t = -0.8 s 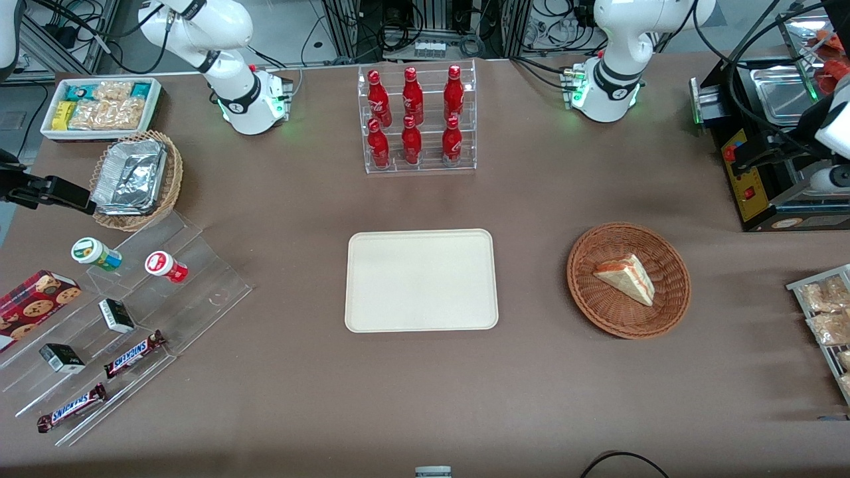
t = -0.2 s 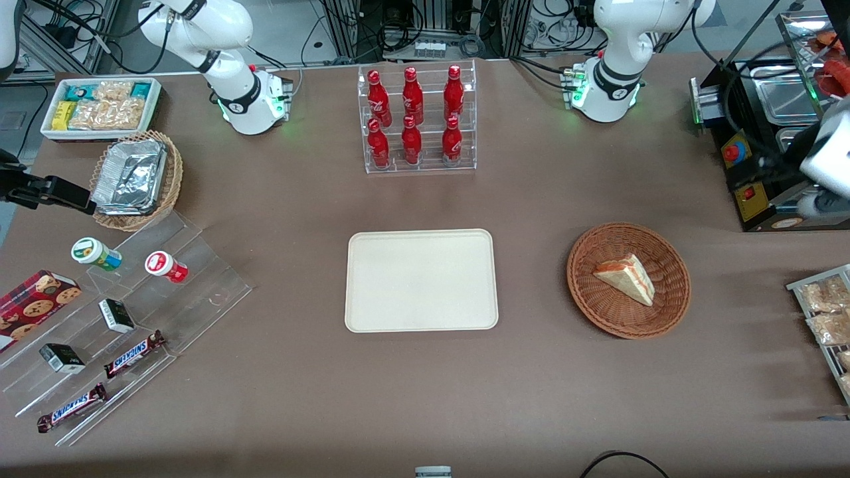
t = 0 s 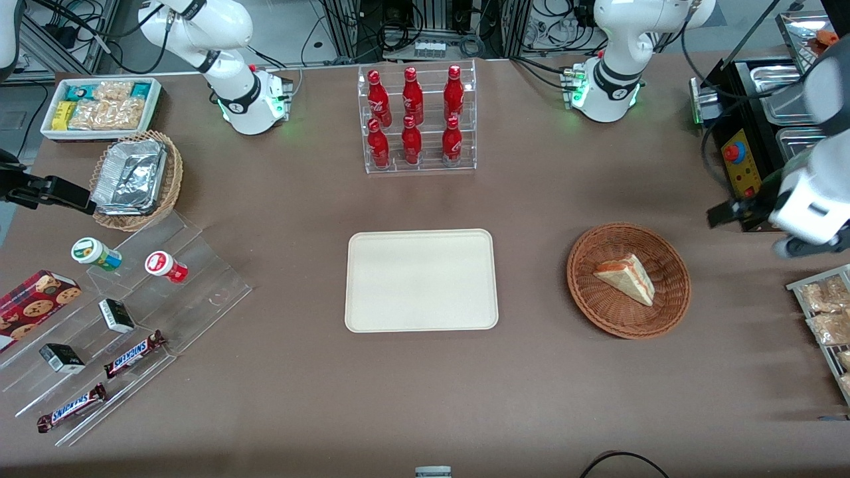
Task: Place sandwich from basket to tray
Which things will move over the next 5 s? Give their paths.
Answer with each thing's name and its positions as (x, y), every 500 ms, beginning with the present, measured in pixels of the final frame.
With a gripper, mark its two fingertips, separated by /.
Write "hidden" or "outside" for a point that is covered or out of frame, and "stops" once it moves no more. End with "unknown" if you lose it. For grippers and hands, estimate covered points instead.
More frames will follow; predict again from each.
triangular sandwich: (627, 278) (627, 278) (627, 278) (627, 278) (627, 279) (624, 269) (559, 248) (468, 251) (433, 269) (422, 282) (420, 284)
gripper: (712, 224)/(760, 213) (664, 267)/(692, 242) (637, 276)/(656, 248) (623, 278)/(642, 252) (625, 277)/(633, 263) (623, 265)/(628, 259) (559, 234)/(565, 231) (459, 223)/(465, 222) (426, 247)/(432, 247) (418, 264)/(423, 263) (413, 268)/(434, 268)

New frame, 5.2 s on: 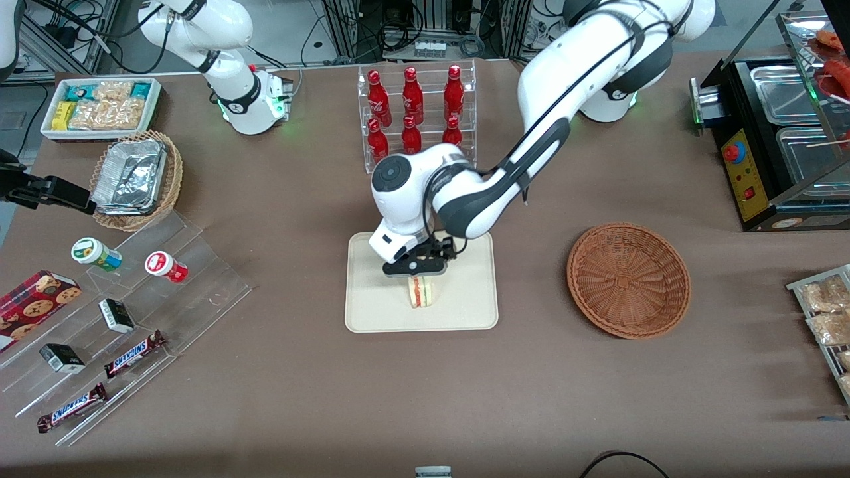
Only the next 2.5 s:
gripper: (412, 267)/(445, 265) (480, 250)/(523, 233) (604, 227)/(655, 209) (705, 206)/(761, 195) (775, 178)/(831, 169) (722, 159)/(780, 157)

